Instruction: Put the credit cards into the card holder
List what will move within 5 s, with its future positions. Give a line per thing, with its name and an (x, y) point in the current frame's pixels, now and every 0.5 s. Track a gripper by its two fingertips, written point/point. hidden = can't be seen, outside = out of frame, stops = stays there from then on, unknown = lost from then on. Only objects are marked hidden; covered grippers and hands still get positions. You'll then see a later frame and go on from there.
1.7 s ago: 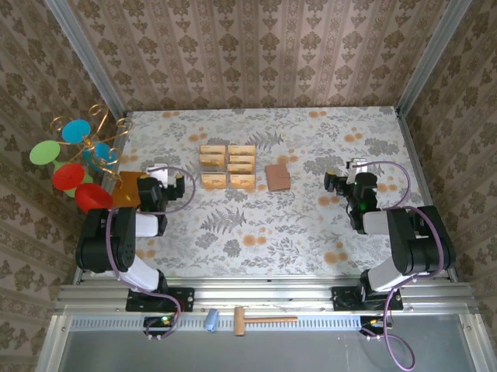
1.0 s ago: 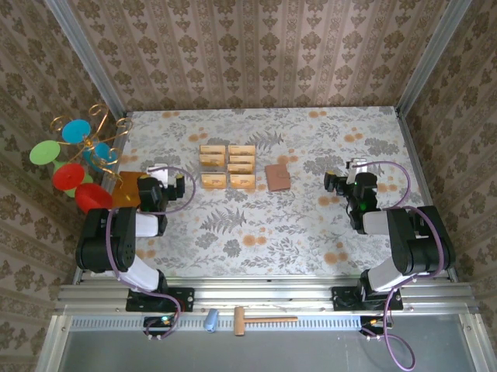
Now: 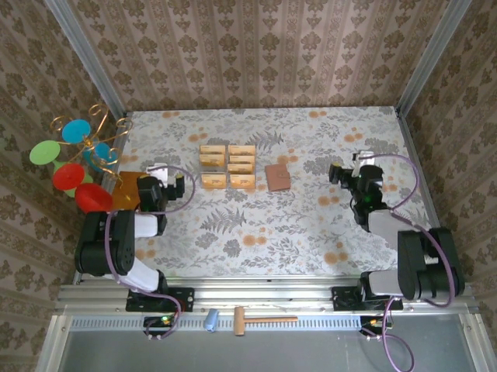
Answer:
brown leather card holder: (277, 177) (277, 177) (277, 177) (277, 177) (277, 177) (278, 177) (271, 176) (270, 176) (270, 176) (270, 177) (267, 199)
robot's left gripper: (150, 176)/(177, 176) (145, 161)/(174, 160) (169, 158)/(197, 156) (177, 160)/(204, 159) (180, 160)/(207, 159) (180, 160)/(207, 159) (183, 161)/(209, 161) (183, 161)/(210, 161) (185, 165)/(212, 164) (191, 166)/(218, 166) (191, 166)/(218, 166)
robot's right gripper: (337, 164)/(364, 166) (344, 153)/(368, 164) (304, 167)/(320, 173) (285, 171)/(297, 175) (282, 172)/(294, 177) (282, 176)/(293, 182) (278, 180)/(282, 183) (280, 181)/(280, 181) (279, 170)/(285, 173) (272, 160)/(278, 162) (274, 181)/(278, 180)

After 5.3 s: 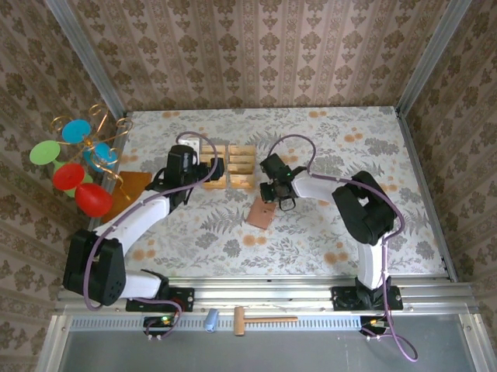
clear stand with gold cards: (228, 167) (228, 167) (228, 167) (233, 167) (261, 166) (289, 164) (306, 165) stops
robot's left gripper: (192, 161)/(218, 161) (168, 155)/(193, 148) (167, 171)/(191, 162) (176, 177)/(199, 169) (204, 171)/(227, 167) (237, 161)/(260, 160) (238, 160)/(261, 158) (216, 176)/(240, 172) (222, 201)/(245, 197) stops
robot's right gripper: (265, 196)/(270, 195) (257, 189)/(268, 187) (292, 191)/(305, 192) (300, 196)/(313, 198) (309, 196)/(321, 199) (314, 200)/(326, 204) (310, 202)/(322, 206) (280, 220)/(291, 222) (269, 225)/(280, 228) (266, 227)/(267, 228) (264, 212)/(264, 213)

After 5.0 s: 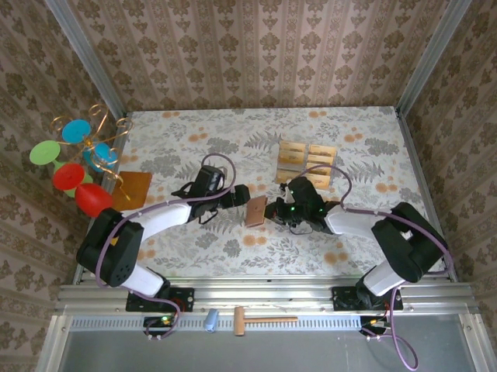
brown leather card holder: (256, 212) (259, 202) (254, 188) (251, 186) (248, 185) (244, 188) (241, 192) stops
robot's left gripper: (223, 199)/(246, 194) (230, 193)/(250, 185) (239, 183)/(254, 171) (249, 176)/(254, 166) (247, 172)/(250, 166) (247, 167)/(248, 166) (240, 172)/(242, 172) stops
robot's right gripper: (263, 214)/(264, 214) (266, 206)/(266, 206) (261, 191)/(261, 191) (258, 188)/(259, 188) (258, 189)/(259, 190) (258, 190)/(263, 194) (262, 177)/(277, 180) (243, 192)/(260, 192) (241, 191)/(256, 191) (275, 205)/(289, 208) (257, 192)/(268, 196)

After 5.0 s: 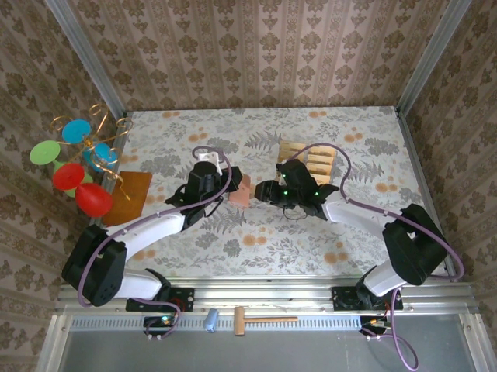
brown leather card holder: (240, 191) (244, 191) (254, 189) (238, 204) (234, 207) (237, 208) stops
robot's left gripper: (238, 170)/(239, 169) (239, 170)/(240, 170) (233, 176)/(243, 172) (224, 186)/(235, 182) (215, 192)/(227, 188) (220, 203)/(233, 202) (218, 205)/(233, 204) (231, 202)/(232, 201) (229, 200)/(230, 200) (227, 201)/(232, 201) (224, 193)/(232, 192)
robot's right gripper: (256, 193)/(266, 196) (257, 195)/(258, 195) (252, 178)/(252, 178) (243, 195)/(244, 195) (250, 194)/(250, 194) (264, 202)/(264, 202) (276, 211)/(276, 211) (274, 208)/(282, 211) (267, 203)/(276, 204) (252, 212)/(257, 213) (250, 209)/(254, 211)

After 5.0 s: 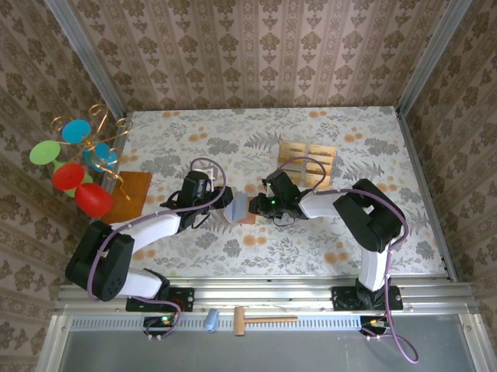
robot's left gripper: (224, 193)/(231, 192) (228, 191)/(230, 191) (229, 191)/(230, 191) (230, 191)/(230, 191) (231, 192)/(231, 191) (227, 192)/(228, 192) (227, 193)/(227, 193) (217, 197)/(224, 196) (214, 203)/(223, 204) (221, 189)/(237, 191) (207, 206)/(223, 209)
robot's right gripper: (250, 209)/(254, 211) (250, 209)/(254, 211) (250, 209)/(254, 211) (250, 209)/(254, 211) (249, 208)/(255, 210) (263, 202)/(273, 204) (254, 196)/(263, 198) (251, 207)/(257, 208) stops

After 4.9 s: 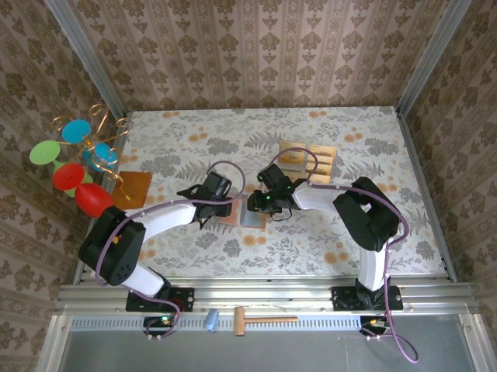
robot's left gripper: (210, 202)/(226, 204) (207, 208)/(223, 210) (211, 196)/(226, 197) (222, 193)/(232, 195) (232, 200)/(241, 201) (229, 208)/(237, 209) (228, 206)/(238, 208) (226, 201)/(235, 202) (228, 203)/(234, 204) (230, 209)/(234, 210) (226, 209)/(236, 211)
robot's right gripper: (250, 207)/(257, 208) (250, 205)/(258, 206) (252, 194)/(260, 195) (257, 203)/(264, 203) (257, 202)/(263, 203) (258, 205)/(265, 206) (258, 205)/(264, 206) (253, 196)/(259, 197) (254, 202)/(259, 203) (252, 204)/(256, 205) (249, 205)/(253, 206)

